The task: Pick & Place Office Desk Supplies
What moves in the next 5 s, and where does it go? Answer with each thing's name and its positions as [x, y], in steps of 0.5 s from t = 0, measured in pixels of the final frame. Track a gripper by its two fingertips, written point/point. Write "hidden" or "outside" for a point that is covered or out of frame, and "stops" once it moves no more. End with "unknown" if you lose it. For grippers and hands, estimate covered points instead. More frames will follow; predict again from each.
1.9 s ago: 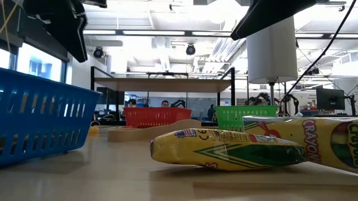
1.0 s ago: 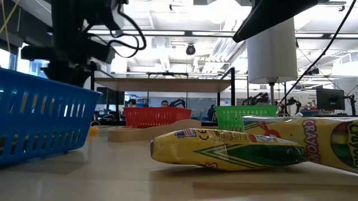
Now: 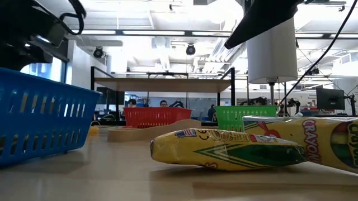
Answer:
yellow coil keychain: hidden hidden hidden hidden hidden [98, 23] [133, 21] [163, 23] [172, 29] [182, 37] [200, 45]
robot's left gripper: outside outside outside outside outside [72, 40]/[71, 40] [148, 8]/[148, 8] [165, 20]/[165, 20] [171, 17]/[171, 17] stops
robot's right gripper: [229, 46]/[226, 47] [228, 45]/[226, 47] [228, 45]/[226, 47] [228, 45]/[226, 47] [228, 45]/[226, 47] [226, 43]/[224, 45] outside/[187, 7] [163, 14]/[171, 24] [164, 24]/[168, 28] [166, 28]/[167, 28] [194, 52]/[194, 52]

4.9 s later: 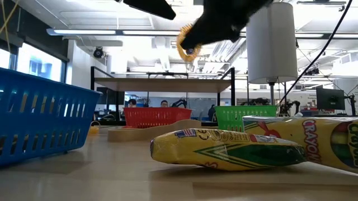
yellow coil keychain: [189, 43] [244, 52] [252, 88] [248, 100] hidden hidden hidden hidden hidden hidden hidden
robot's left gripper: [172, 16]/[174, 16] [160, 30]/[159, 26] [157, 30]/[156, 23] [152, 28]/[149, 22] [144, 36]/[141, 29] [136, 44]/[132, 39] [135, 45]/[131, 40] [126, 42]/[120, 34] [100, 24]/[89, 13] [94, 34]/[83, 28] [78, 44]/[61, 38]
robot's right gripper: [183, 46]/[183, 47] [239, 58]/[239, 58] [249, 92]/[249, 92] [245, 106]/[246, 105] [246, 108]/[250, 106] [238, 78]/[244, 77] [213, 54]/[205, 60] [167, 61]/[165, 65] [158, 39]/[155, 45] [147, 89]/[145, 86] [158, 95]/[156, 94]

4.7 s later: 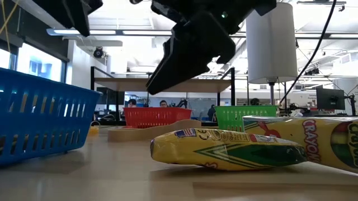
large beige rubber band: [154, 131] [154, 131] [154, 131] [157, 130] [164, 129] [162, 129] [149, 88] [138, 57] [138, 50] [140, 47] [138, 49]
robot's left gripper: [87, 35]/[73, 29] [74, 58]/[57, 54] [78, 56]/[60, 50] [67, 37]/[42, 26] [67, 35]/[43, 22] [68, 34]/[43, 20] [71, 27]/[42, 17] outside [131, 27]/[109, 24] [119, 23]/[115, 22] [120, 24]/[120, 24]
robot's right gripper: [149, 90]/[148, 86] [157, 101]/[155, 99] [142, 122]/[143, 115] [143, 136]/[144, 128] [152, 142]/[153, 137] [153, 139]/[153, 139] [143, 72]/[143, 72] [136, 23]/[136, 23] [131, 12]/[131, 12] [131, 12]/[131, 12] [135, 19]/[135, 20]

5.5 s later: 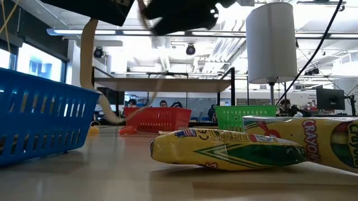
large beige rubber band: [123, 63] [128, 27] [103, 4] hidden [48, 29] [34, 42] [27, 51] [32, 59] [34, 68] hidden hidden
robot's left gripper: [121, 20]/[121, 20] outside outside outside outside outside outside outside outside outside outside
robot's right gripper: [147, 17]/[154, 33] [211, 26]/[219, 31] [243, 40]/[249, 37] [216, 49]/[224, 45] [205, 50]/[211, 46] [203, 49]/[209, 46] stops

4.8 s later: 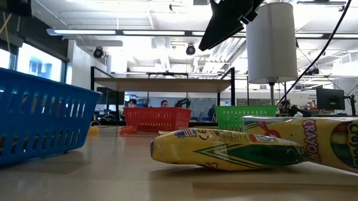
robot's left gripper: outside outside outside outside outside outside outside outside outside outside [11, 32]/[10, 32]
robot's right gripper: [201, 49]/[207, 48] [203, 48]/[209, 48] [201, 47]/[208, 48] [200, 46]/[207, 47] [200, 46]/[207, 47] [201, 47]/[207, 49] [200, 46]/[206, 48] [197, 43]/[203, 47] stops

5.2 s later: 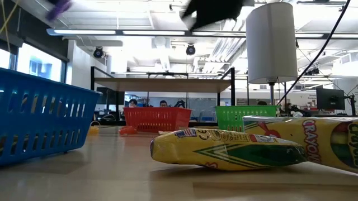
purple coil keychain: [59, 8] [93, 8] [116, 9] [123, 12] [125, 17] [146, 28] [195, 48] [243, 68] [246, 95] hidden hidden
robot's left gripper: [66, 11]/[66, 11] outside outside [123, 2]/[123, 2] [123, 1]/[124, 1] [122, 7]/[121, 7] [125, 7]/[121, 9] [120, 7]/[112, 2] [116, 6]/outside outside [107, 1]/outside
robot's right gripper: [182, 19]/[189, 30] outside/[140, 15] outside/[130, 6] outside/[129, 12] [122, 5]/[123, 6] [125, 11]/[125, 11] [166, 53]/[166, 53] [245, 64]/[245, 64] [243, 93]/[244, 93] [247, 109]/[250, 106] [263, 79]/[266, 83]

